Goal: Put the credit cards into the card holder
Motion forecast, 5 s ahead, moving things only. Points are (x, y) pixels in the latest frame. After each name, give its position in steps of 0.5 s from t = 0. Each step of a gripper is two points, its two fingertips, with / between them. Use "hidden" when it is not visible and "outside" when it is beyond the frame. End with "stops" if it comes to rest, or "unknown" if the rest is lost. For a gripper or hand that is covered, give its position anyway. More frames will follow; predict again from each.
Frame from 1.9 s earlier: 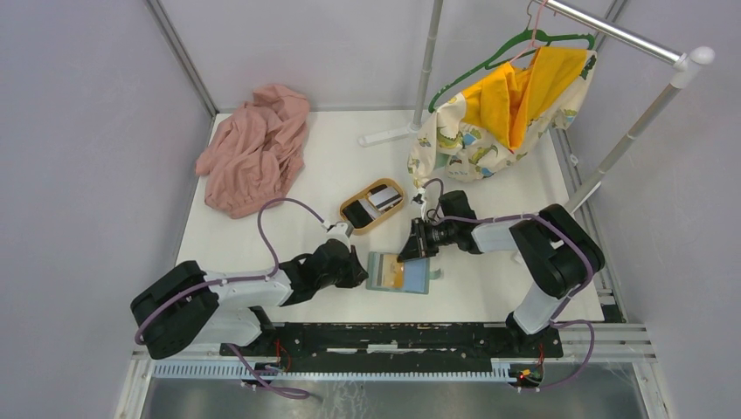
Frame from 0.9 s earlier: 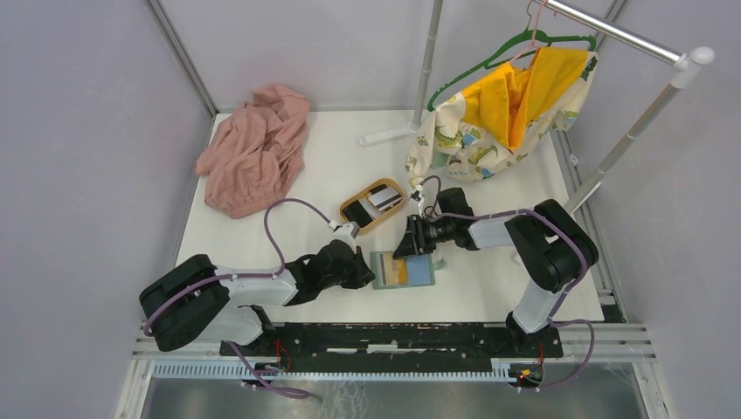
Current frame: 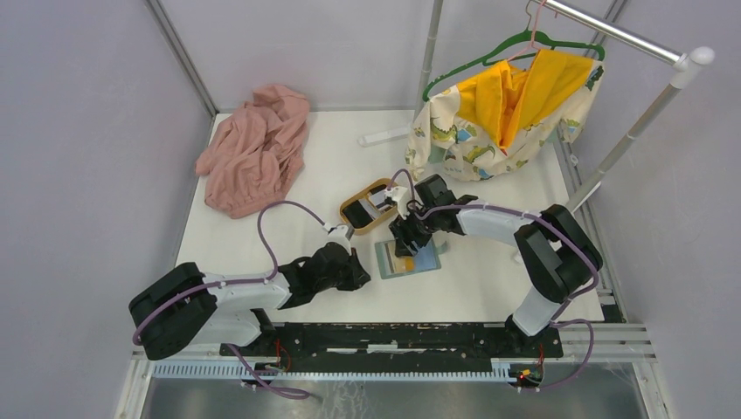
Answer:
robot's left gripper: (368, 276)/(368, 276) (368, 271)/(368, 271) (374, 263)/(374, 263) (385, 260)/(385, 260) (378, 268)/(378, 268) (353, 246)/(362, 247) (350, 210)/(367, 208) (365, 196)/(377, 193) stops
robot's right gripper: (397, 253)/(406, 239) (407, 241)/(412, 231) (414, 246)/(415, 245) (405, 252)/(405, 252) (403, 245)/(404, 243) (402, 235)/(404, 215) (404, 233)/(406, 207) (406, 235)/(407, 211) stops

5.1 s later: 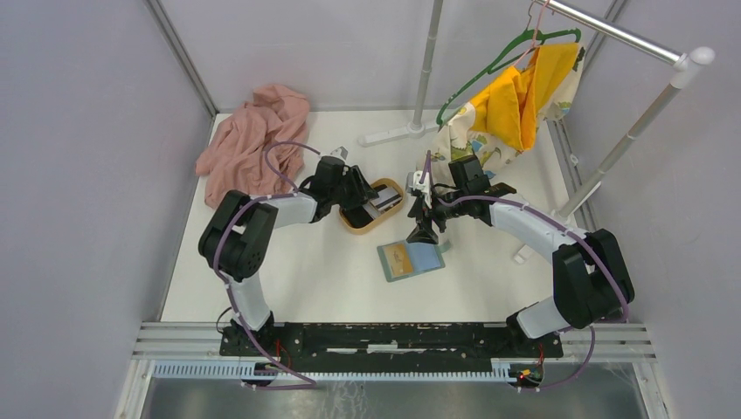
robot's left gripper: (366, 199)/(376, 195) (372, 195)/(377, 193) (378, 194)/(383, 191) (383, 192)/(386, 190) (382, 188)/(382, 188) (379, 184)/(379, 184) (383, 191)/(387, 189) (387, 188)/(392, 186) (391, 197)/(396, 196) (391, 198)/(391, 198) (387, 190)/(389, 189)

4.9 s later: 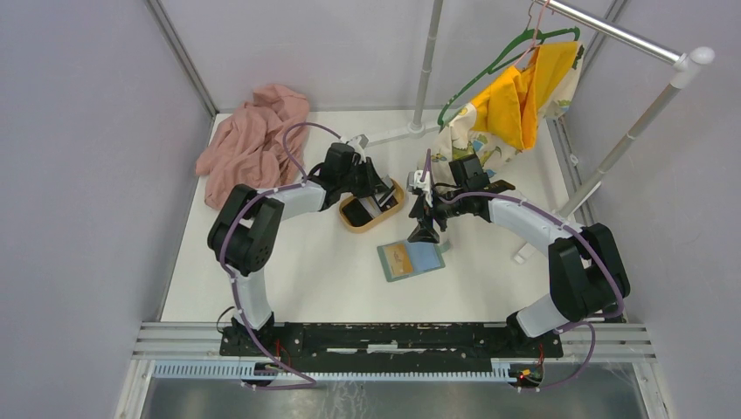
robot's left gripper: (387, 190)/(388, 190) (387, 189)/(389, 189) (389, 196)/(392, 195) (389, 197)/(389, 197) (384, 193)/(386, 192) (384, 193)/(387, 192) (381, 195)/(383, 194) (380, 194)/(382, 193) (379, 189)/(380, 189) (378, 190)/(378, 190) (366, 183)/(366, 183)

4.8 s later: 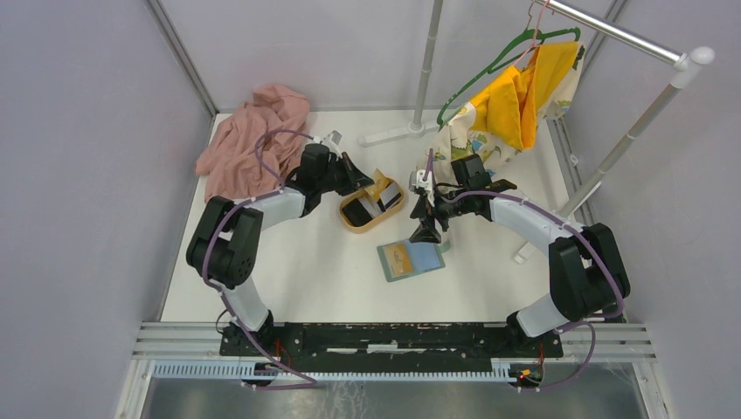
gold credit card: (377, 184) (381, 198) (384, 211) (389, 219) (395, 219) (396, 224) (392, 238) (392, 242) (392, 243) (391, 244) (373, 245)
robot's left gripper: (372, 182)/(372, 182) (353, 188)/(353, 188) (368, 217)/(368, 217) (381, 219)/(381, 219) (391, 221)/(391, 221) (383, 217)/(395, 229) (388, 238)/(391, 242) (391, 244)/(393, 246) (391, 245)/(392, 247) (390, 244)/(390, 244) (372, 243)/(372, 243)
robot's right gripper: (410, 239)/(411, 217) (411, 244)/(410, 216) (402, 244)/(404, 222) (398, 242)/(396, 221) (396, 231)/(396, 230) (390, 235)/(390, 235) (390, 249)/(390, 249) (390, 251)/(390, 251) (391, 252)/(391, 252) (391, 252)/(391, 252) (392, 236)/(391, 223)

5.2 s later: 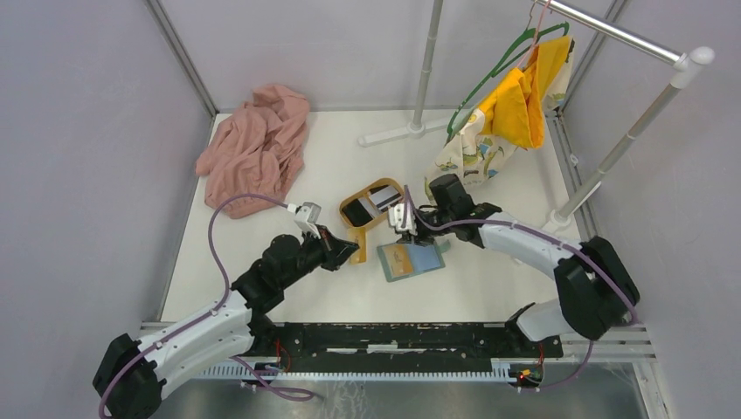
gold credit card: (358, 245) (360, 252) (362, 258) (373, 258) (392, 252) (398, 253) (399, 254) stops
oval wooden tray: (373, 205) (368, 199) (364, 193) stops
robot's left gripper: (357, 244)/(357, 244) (341, 252)/(341, 252) (353, 261)/(353, 261) (373, 258)/(373, 258) (394, 250)/(394, 250) (398, 248)/(398, 248) (401, 251)/(401, 251) (406, 253)/(406, 253) stops
robot's right gripper: (396, 241)/(395, 234) (364, 227)/(364, 225) (363, 213)/(363, 209) (427, 259)/(421, 237) (443, 266)/(436, 243) (443, 269)/(436, 248) stops

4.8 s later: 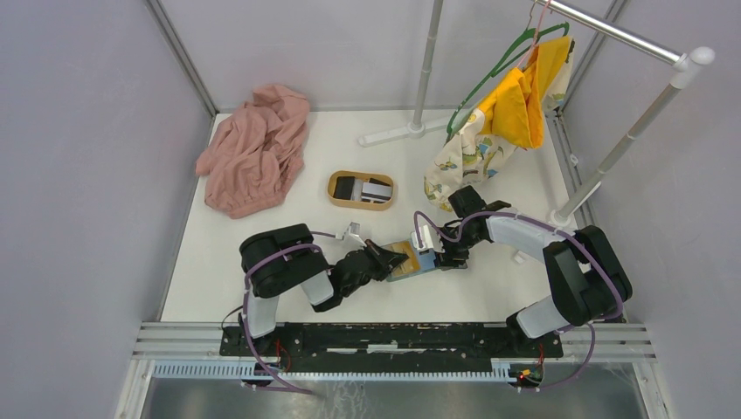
gold credit card: (404, 257) (405, 257) (406, 257) (408, 257) (408, 255) (408, 255) (408, 255) (409, 252) (413, 245) stops
robot's right gripper: (442, 269)/(436, 250) (441, 269)/(436, 250) (441, 269)/(436, 250) (438, 269)/(431, 248) (407, 280)/(406, 279) (397, 276)/(397, 275) (401, 270)/(400, 269) (408, 263)/(408, 262) (416, 263)/(415, 258) (425, 250)/(425, 246) (442, 239)/(442, 237)

